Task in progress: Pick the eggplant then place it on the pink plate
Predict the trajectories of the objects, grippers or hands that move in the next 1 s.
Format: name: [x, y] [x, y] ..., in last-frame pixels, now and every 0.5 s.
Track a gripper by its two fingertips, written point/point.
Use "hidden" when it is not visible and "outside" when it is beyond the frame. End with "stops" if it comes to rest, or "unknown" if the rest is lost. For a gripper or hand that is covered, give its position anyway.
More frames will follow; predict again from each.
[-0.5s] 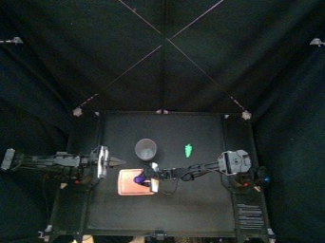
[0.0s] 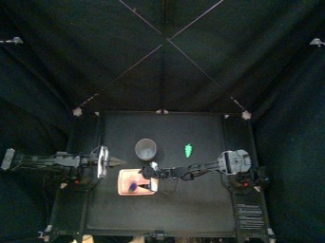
purple eggplant: [133, 187] [126, 188] [123, 188]
right gripper: [138, 172]/[138, 186] [153, 161]/[153, 175] [172, 159]/[173, 173]

